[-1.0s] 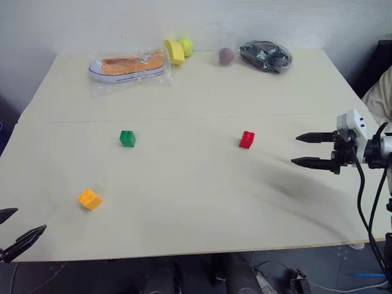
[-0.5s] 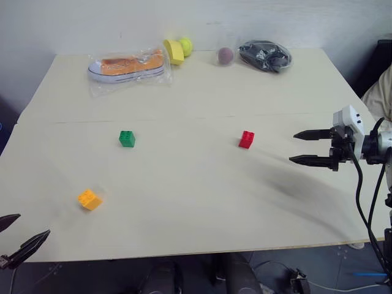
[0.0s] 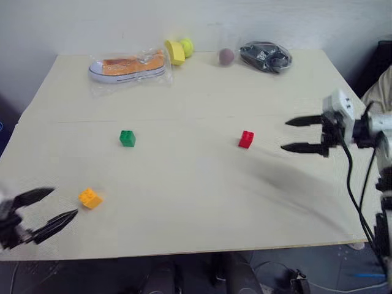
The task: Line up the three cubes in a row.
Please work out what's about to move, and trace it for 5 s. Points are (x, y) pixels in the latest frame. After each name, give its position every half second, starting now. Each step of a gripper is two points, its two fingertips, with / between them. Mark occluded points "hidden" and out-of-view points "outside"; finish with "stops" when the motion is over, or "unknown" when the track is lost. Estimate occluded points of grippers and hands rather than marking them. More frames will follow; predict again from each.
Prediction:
red cube: (247, 140) (243, 140) (242, 141) (242, 164) (247, 204) (244, 204) (247, 206) stops
green cube: (127, 139) (125, 139) (124, 139) (126, 139) (132, 137) (131, 137) (136, 136) (136, 136) (132, 134) (123, 130) (119, 115)
orange-yellow cube: (90, 199) (88, 200) (87, 201) (88, 200) (94, 195) (93, 196) (98, 193) (100, 192) (100, 191) (102, 189) (104, 187)
left gripper: (55, 189)/(78, 209) (104, 171)/(119, 201) (142, 159)/(149, 197) (169, 167)/(170, 207) (184, 181)/(180, 222) (182, 179)/(180, 219) (132, 137)/(152, 157) (128, 129)/(147, 133) (128, 129)/(142, 133) (120, 125)/(133, 129) (124, 111)/(134, 115)
right gripper: (285, 123)/(281, 146) (263, 125)/(260, 144) (246, 132)/(243, 147) (240, 156)/(239, 171) (243, 195)/(244, 212) (238, 186)/(243, 214) (239, 151)/(241, 185) (235, 142)/(235, 176) (234, 143)/(233, 176) (235, 145)/(234, 179) (236, 148)/(235, 181)

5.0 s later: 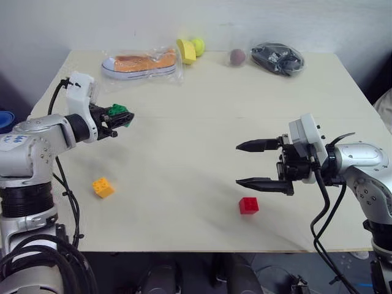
green cube: (119, 115) (176, 200) (196, 198) (195, 203) stops
orange-yellow cube: (104, 187) (104, 187) hidden (104, 187) (102, 188) (103, 188) (102, 190) (102, 192) (146, 202) (151, 204) (149, 205)
left gripper: (124, 111)/(134, 115) (187, 197)/(186, 214) (204, 195)/(203, 209) (204, 195)/(205, 217) (138, 191)/(145, 214) (82, 184)/(94, 209) (94, 184)/(105, 202) (105, 183)/(114, 198) (156, 197)/(154, 213) (159, 198)/(157, 214) (122, 188)/(121, 219)
right gripper: (236, 148)/(235, 181) (262, 181)/(268, 217) (273, 190)/(277, 226) (269, 182)/(273, 217) (261, 172)/(267, 207) (253, 164)/(263, 200) (253, 165)/(262, 201) (253, 166)/(261, 203) (259, 182)/(266, 219) (261, 179)/(266, 215) (273, 181)/(279, 216)

